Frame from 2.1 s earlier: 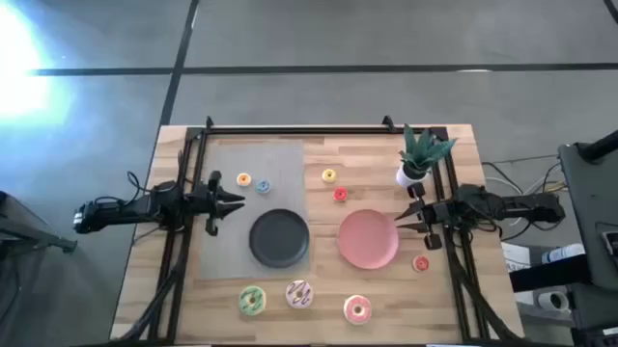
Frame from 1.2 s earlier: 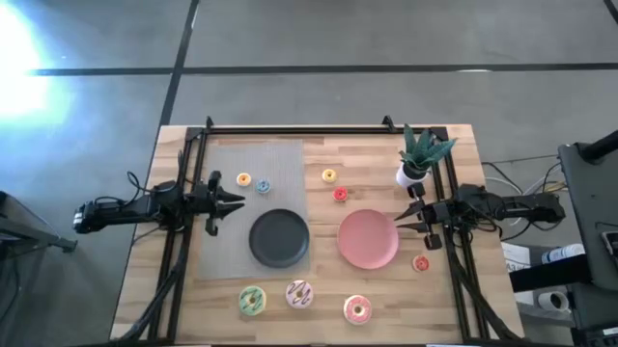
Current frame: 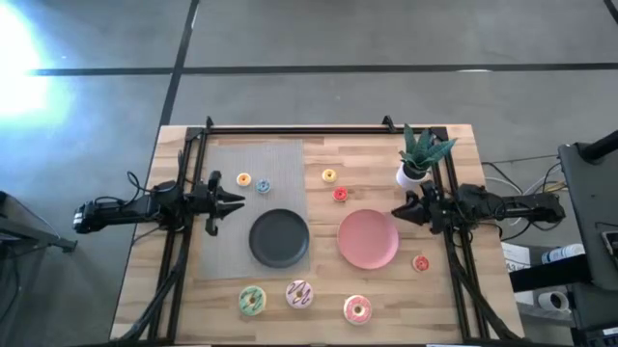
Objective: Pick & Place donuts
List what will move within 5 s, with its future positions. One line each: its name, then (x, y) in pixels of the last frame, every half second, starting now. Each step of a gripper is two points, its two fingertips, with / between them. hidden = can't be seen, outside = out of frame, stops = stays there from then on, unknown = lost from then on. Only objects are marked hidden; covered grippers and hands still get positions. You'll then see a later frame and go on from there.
small red iced donut: (420, 263) (420, 263) (420, 263) hidden hidden hidden hidden hidden hidden (381, 253) (381, 253)
robot's left gripper: (245, 201)/(245, 205) (245, 201)/(245, 205) (245, 201)/(245, 205) (245, 201)/(245, 205) (245, 201)/(245, 205) (245, 201)/(245, 205) (245, 201)/(245, 205) (245, 201)/(245, 205) (245, 201)/(245, 205) (245, 201)/(245, 205) (240, 186)/(239, 187)
robot's right gripper: (393, 214)/(392, 212) (393, 207)/(391, 207) (401, 245)/(403, 242) (422, 256)/(427, 249) (423, 263)/(427, 254) (422, 264)/(426, 256) (418, 273)/(418, 273) (383, 250)/(384, 250) (383, 253)/(385, 248) (374, 239)/(380, 229) (366, 227)/(375, 219)

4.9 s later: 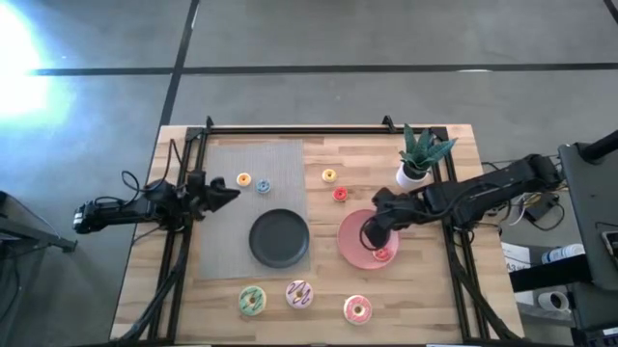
small orange donut: (243, 179) (243, 179) (243, 179) (243, 179) (243, 179) hidden hidden hidden hidden (300, 200) (318, 200)
robot's left gripper: (241, 194)/(240, 195) (233, 176)/(234, 176) (239, 182)/(244, 188) (244, 183)/(247, 190) (245, 178)/(248, 185) (246, 180)/(249, 186) (245, 181)/(247, 186) (250, 178)/(250, 179) (284, 184)/(284, 184) (298, 200)/(298, 200) (315, 200)/(315, 200)
robot's right gripper: (367, 228)/(376, 220) (362, 221)/(371, 212) (359, 220)/(369, 212) (359, 218)/(368, 210) (358, 209)/(367, 201) (358, 205)/(367, 196) (356, 203)/(366, 195) (353, 203)/(362, 195) (330, 202)/(334, 190) (323, 196)/(324, 180) (327, 203)/(327, 187)

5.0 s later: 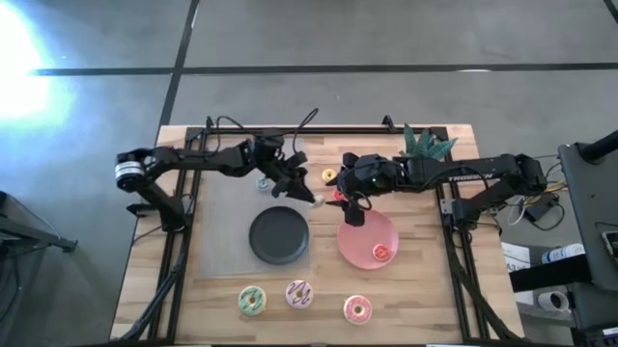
small orange donut: (318, 200) (325, 202) (325, 202) (325, 203) (351, 222) hidden hidden hidden hidden hidden (385, 231)
robot's left gripper: (315, 200)/(315, 200) (323, 202)/(323, 202) (323, 202)/(323, 202) (323, 201)/(323, 201) (321, 194)/(322, 197) (313, 203)/(314, 209) (308, 206)/(309, 212) (308, 205)/(309, 211) (308, 204)/(309, 211) (307, 198)/(309, 205) (294, 193)/(297, 199)
robot's right gripper: (327, 203)/(327, 187) (331, 208)/(329, 193) (327, 212)/(326, 203) (328, 209)/(328, 206) (355, 230)/(355, 229) (383, 247)/(384, 246) (376, 244)/(378, 242) (381, 242)/(384, 239) (388, 236)/(394, 230) (355, 209)/(360, 202) (341, 192)/(345, 186)

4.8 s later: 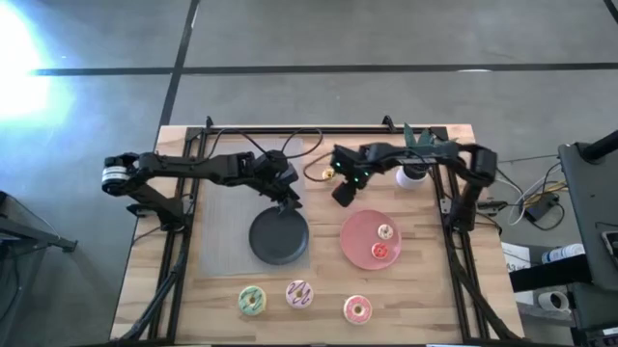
robot's left gripper: (299, 198)/(301, 204) (291, 185)/(294, 192) (286, 191)/(289, 197) (291, 187)/(294, 194) (291, 187)/(295, 194) (293, 189)/(296, 196) (326, 206)/(326, 214) (354, 229)/(354, 238) (365, 227)/(366, 235) (354, 220)/(356, 228) (319, 186)/(322, 194)
robot's right gripper: (344, 194)/(349, 188) (339, 194)/(344, 189) (344, 194)/(345, 194) (366, 217)/(366, 216) (367, 226)/(370, 223) (368, 221)/(372, 213) (362, 223)/(366, 215) (366, 227)/(370, 220) (364, 228)/(368, 221) (370, 218)/(374, 210) (367, 212)/(372, 204)

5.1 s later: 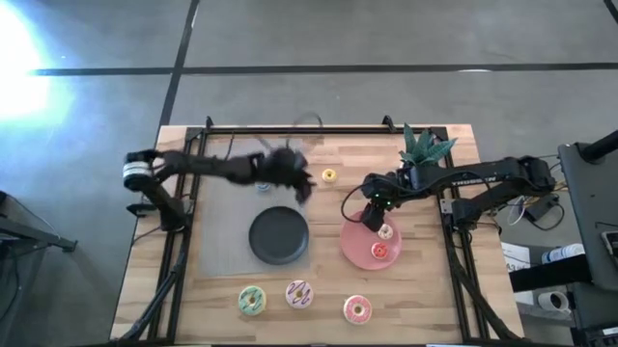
robot's left gripper: (312, 175)/(316, 182) (313, 163)/(318, 167) (322, 164)/(326, 169) (321, 168)/(326, 172) (321, 174)/(324, 180) (294, 188)/(298, 194) (280, 184)/(284, 190) stops
robot's right gripper: (366, 212)/(371, 204) (363, 212)/(369, 204) (364, 211)/(369, 203) (364, 210)/(369, 202) (354, 200)/(360, 195) (333, 182)/(339, 177) (330, 180)/(335, 175) (326, 171)/(330, 167) (326, 174)/(330, 170) (331, 176)/(331, 176) (363, 225)/(363, 225)

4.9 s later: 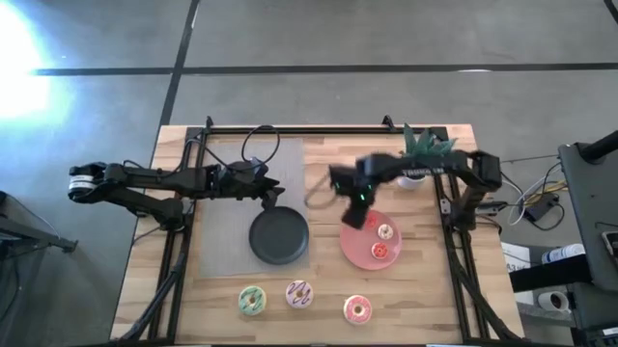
small blue donut: hidden hidden hidden (263, 183) (263, 183) hidden (313, 209) (329, 216) (342, 221) (345, 221) (349, 222)
robot's left gripper: (279, 182)/(284, 187) (280, 185)/(284, 191) (283, 196)/(286, 203) (253, 170)/(259, 175) (257, 179)/(262, 182) (264, 176)/(266, 178) (296, 190)/(296, 190) (334, 212)/(334, 212) (347, 219)/(347, 219) stops
robot's right gripper: (358, 213)/(358, 213) (366, 246)/(366, 246) (358, 248)/(364, 241) (349, 242)/(356, 232) (349, 239)/(355, 230) (348, 239)/(354, 230) (350, 231)/(354, 226) (346, 235)/(352, 232) (348, 227)/(356, 223) (347, 226)/(353, 223) (352, 224)/(352, 224)

